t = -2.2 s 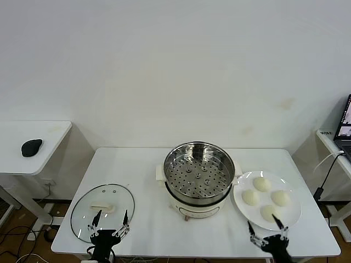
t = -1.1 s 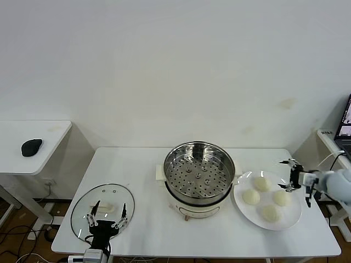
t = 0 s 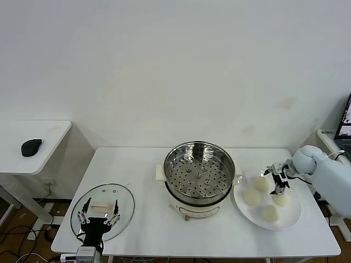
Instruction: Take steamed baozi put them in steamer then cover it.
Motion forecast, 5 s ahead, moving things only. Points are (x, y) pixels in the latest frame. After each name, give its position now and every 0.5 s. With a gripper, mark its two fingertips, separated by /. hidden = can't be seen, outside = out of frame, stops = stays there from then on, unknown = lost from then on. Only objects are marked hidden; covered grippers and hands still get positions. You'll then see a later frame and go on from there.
white baozi: (262, 184) (261, 183) (262, 182) (261, 170) (250, 145) (228, 149) (205, 154) (195, 157) stops
robot's left gripper: (91, 199)/(117, 201) (90, 199)/(116, 201) (89, 198)/(115, 200) (91, 200)/(117, 202) (91, 197)/(117, 200) (88, 197)/(114, 199) (88, 197)/(114, 199) (87, 197)/(114, 199) (89, 193)/(115, 196) (91, 190)/(117, 194) (91, 190)/(117, 194)
robot's right gripper: (266, 177)/(271, 195) (261, 177)/(266, 194) (261, 179)/(265, 192) (266, 166)/(270, 180) (239, 132)/(245, 146) (197, 142)/(208, 155) (191, 153)/(204, 160) (188, 156)/(205, 164) (211, 140)/(224, 156) (258, 160)/(266, 181) (267, 183)/(274, 203)

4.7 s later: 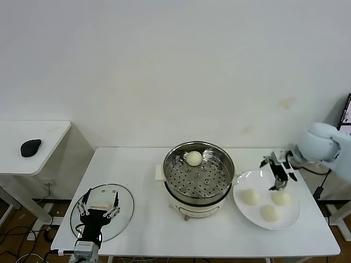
white baozi: (251, 197) (251, 197) (251, 197) (250, 196) (244, 190) (231, 174) (217, 158) (198, 158) (182, 168) (179, 173) (179, 173)
robot's right gripper: (264, 171)/(271, 192) (267, 186)/(274, 206) (256, 188)/(261, 207) (250, 190)/(254, 206) (250, 189)/(254, 203) (258, 166)/(261, 180) (228, 145)/(231, 161) (193, 153)/(195, 168) (182, 164)/(183, 179) (181, 164)/(182, 183) (217, 153)/(222, 173)

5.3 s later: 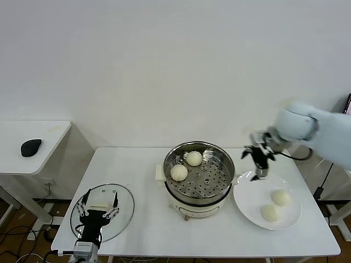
white baozi: (270, 213) (270, 213) (270, 213) (271, 212) (272, 205) (262, 174) (234, 157) (204, 166) (198, 179) (198, 186) (198, 186)
robot's left gripper: (91, 191)/(117, 194) (90, 193)/(116, 196) (89, 194)/(115, 198) (89, 194)/(115, 197) (88, 193)/(114, 197) (87, 192)/(114, 195) (84, 191)/(111, 194) (81, 192)/(108, 194) (78, 193)/(105, 195) (78, 194)/(105, 196) (78, 191)/(106, 193)
robot's right gripper: (247, 162)/(254, 183) (278, 190)/(284, 212) (279, 202)/(285, 224) (272, 205)/(277, 225) (272, 206)/(275, 220) (266, 171)/(268, 185) (228, 139)/(233, 155) (198, 163)/(209, 176) (194, 177)/(208, 185) (192, 184)/(210, 191) (194, 163)/(212, 177)

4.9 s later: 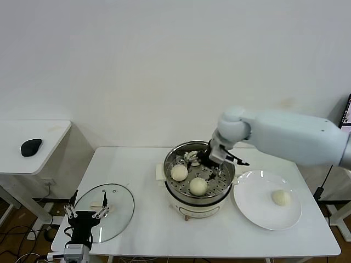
white baozi: (281, 198) (281, 198) (281, 198) (281, 198) (281, 197) (281, 197) (278, 180) (260, 161) (228, 152) (214, 162) (213, 168)
robot's right gripper: (190, 170)/(210, 182) (229, 150)/(239, 169) (273, 170)/(279, 191) (287, 184)/(292, 204) (284, 189)/(289, 208) (282, 192)/(286, 206) (284, 186)/(287, 199) (263, 150)/(266, 165) (226, 144)/(228, 159) (216, 159)/(218, 173) (216, 164)/(217, 179)

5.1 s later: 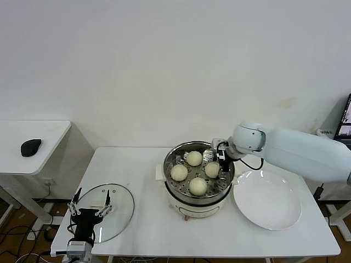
glass lid with cream handle: (103, 213) (103, 213) (103, 213) (103, 213) (103, 213) (103, 213) (103, 213) (103, 213) (103, 213) (98, 210) (93, 208)
robot's left gripper: (82, 189)/(108, 192) (82, 189)/(109, 191) (88, 188)/(114, 191) (86, 193)/(112, 196) (80, 199)/(98, 210) (89, 202)/(96, 215) (94, 199)/(97, 213) (97, 192)/(99, 205) (98, 188)/(100, 200) (100, 191)/(101, 195) (94, 190)/(95, 191)
robot's right gripper: (216, 163)/(218, 180) (220, 155)/(220, 176) (224, 131)/(213, 150) (250, 153)/(230, 163) (306, 183)/(280, 184) (340, 198)/(310, 193) (350, 207)/(319, 200) (350, 210)/(319, 203) (347, 212)/(316, 205) (346, 212)/(315, 205) (339, 209)/(309, 203)

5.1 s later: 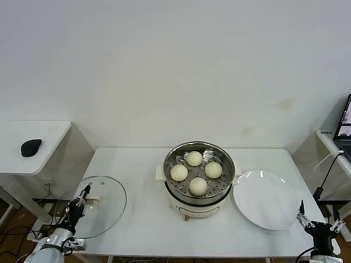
glass lid with cream handle: (92, 207) (102, 185) (136, 168) (168, 162) (187, 164) (195, 167) (197, 169) stops
robot's left gripper: (91, 187)/(92, 188) (89, 162)/(90, 163) (129, 145)/(129, 147) (166, 138)/(166, 139) (187, 140)/(187, 142) (195, 145)/(195, 147) (198, 147)/(198, 149) (199, 147)/(199, 150) (198, 144)/(199, 157) (175, 156)/(186, 173) (117, 191)/(142, 198)
robot's right gripper: (338, 208)/(308, 203) (327, 207)/(298, 203) (322, 206)/(293, 203) (314, 206)/(286, 203) (311, 205)/(284, 203) (310, 205)/(283, 203) (310, 205)/(283, 203) (309, 206)/(282, 203) (309, 206)/(282, 204) (308, 207)/(281, 205) (301, 207)/(275, 206)

